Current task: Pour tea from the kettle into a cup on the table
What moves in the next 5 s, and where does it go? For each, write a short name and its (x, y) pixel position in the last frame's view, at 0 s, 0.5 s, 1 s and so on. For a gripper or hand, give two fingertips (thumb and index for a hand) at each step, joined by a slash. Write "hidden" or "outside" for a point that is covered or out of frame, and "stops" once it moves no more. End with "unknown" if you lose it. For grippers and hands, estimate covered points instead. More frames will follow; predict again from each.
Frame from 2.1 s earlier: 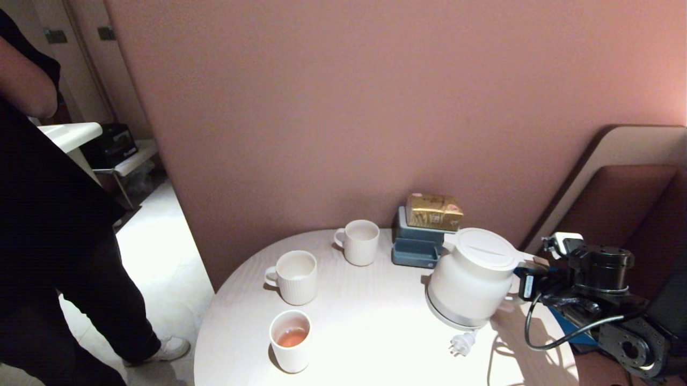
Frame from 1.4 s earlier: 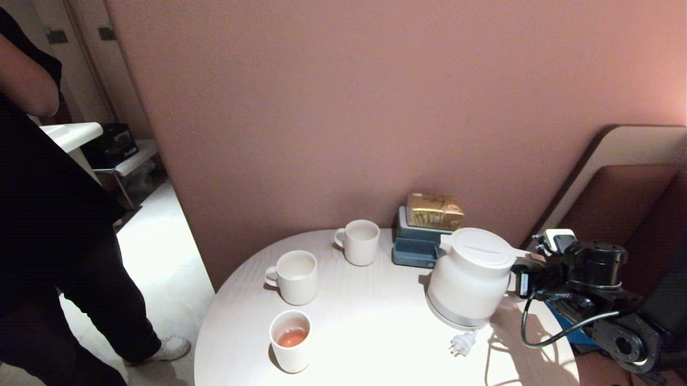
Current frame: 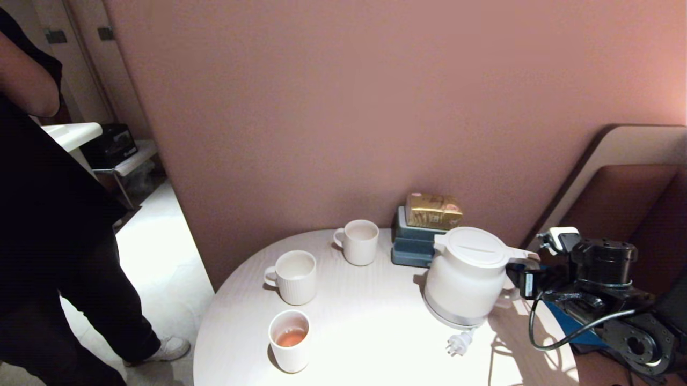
robot's right gripper: (505, 267)/(544, 267) (508, 285)/(554, 284) (527, 298)/(581, 298) (553, 302)/(616, 302) (621, 331)/outside outside outside outside outside outside outside

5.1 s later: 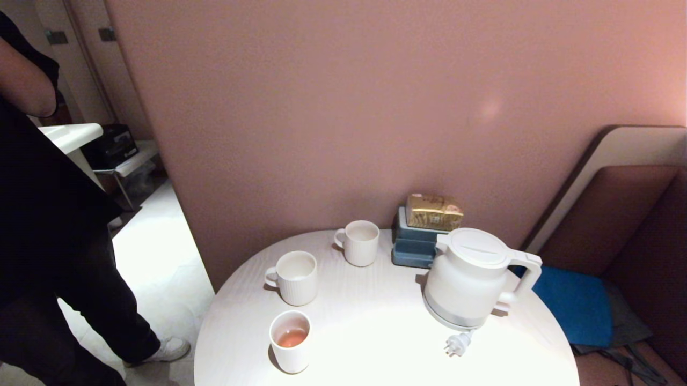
white kettle: (476, 278) (476, 278) (476, 278) (476, 278) (476, 278) (476, 278) (476, 278) (475, 276) (472, 272) (463, 259) (456, 249)
white handleless cup of tea: (291, 341) (291, 341) (291, 341) (291, 341) (291, 341) (291, 341) (291, 341) (291, 339) (292, 333) (296, 314) (298, 298)

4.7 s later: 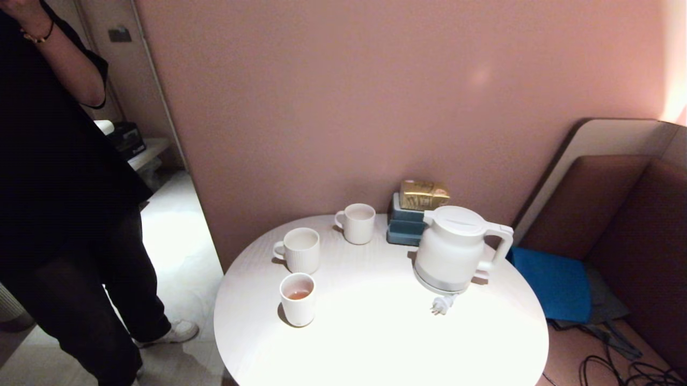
white kettle: (456, 250) (456, 249) (456, 249) (458, 244) (462, 235) stops
white handleless cup of tea: (298, 299) (298, 298) (298, 298) (298, 294) (296, 286) stops
robot's left gripper: outside outside outside outside outside outside outside outside outside (81, 315)/(84, 316) (210, 315)/(212, 316)

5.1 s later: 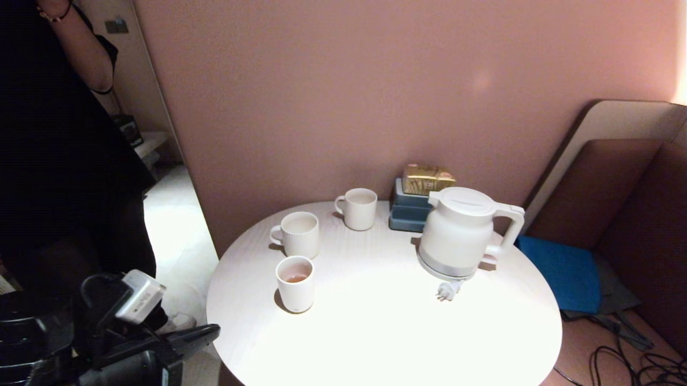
robot's left gripper: (219, 316)/(221, 317) (276, 309)/(278, 310) (283, 310)/(294, 316) (276, 296)/(307, 312) (282, 284)/(320, 301) (286, 276)/(326, 292) (278, 268)/(319, 282) (281, 264)/(322, 277) (285, 261)/(325, 273) stops

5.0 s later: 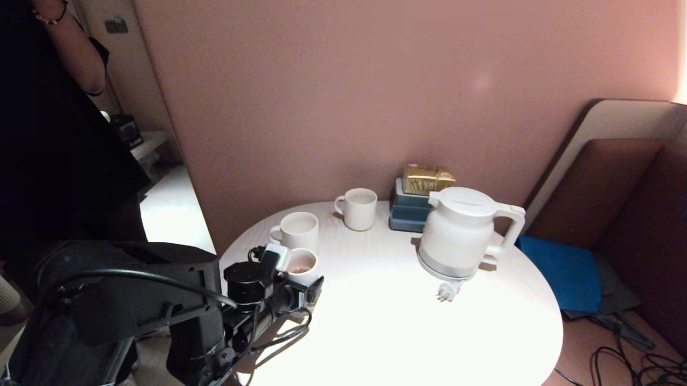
white handleless cup of tea: (302, 276) (302, 276) (302, 276) (301, 276) (301, 276) (301, 276) (301, 276) (301, 276) (296, 273) (289, 274) (269, 249)
robot's left gripper: (285, 258)/(325, 269) (285, 258)/(325, 269) (284, 258)/(324, 269) (284, 257)/(324, 268) (284, 257)/(324, 268) (284, 258)/(324, 270) (284, 258)/(324, 269) (284, 256)/(324, 268) (288, 256)/(318, 264) (285, 258)/(315, 267) (257, 235)/(289, 244)

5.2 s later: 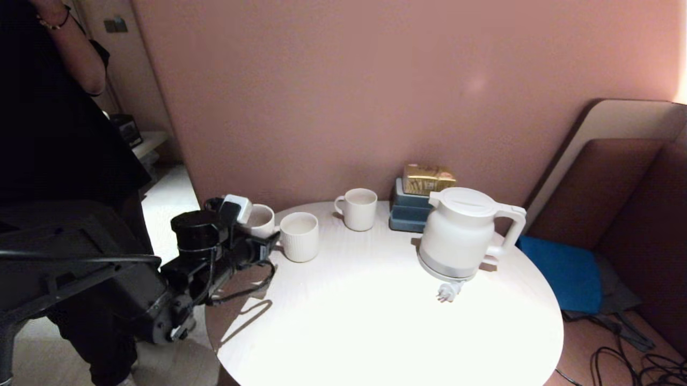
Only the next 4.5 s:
white handleless cup of tea: (258, 231) (242, 196) (249, 189) (258, 183) (263, 183) (267, 183) (268, 185) (269, 187) stops
human hand on the left: outside outside outside outside outside (15, 287)/(9, 295) (25, 299)/(20, 309) (36, 311)/(31, 325) (44, 300)/(38, 316) (43, 301)/(36, 316)
robot's left gripper: (247, 215)/(280, 223) (229, 181)/(261, 189) (234, 170)/(263, 180) (246, 159)/(275, 171) (251, 159)/(279, 174) (257, 160)/(283, 177) (262, 163)/(286, 182) stops

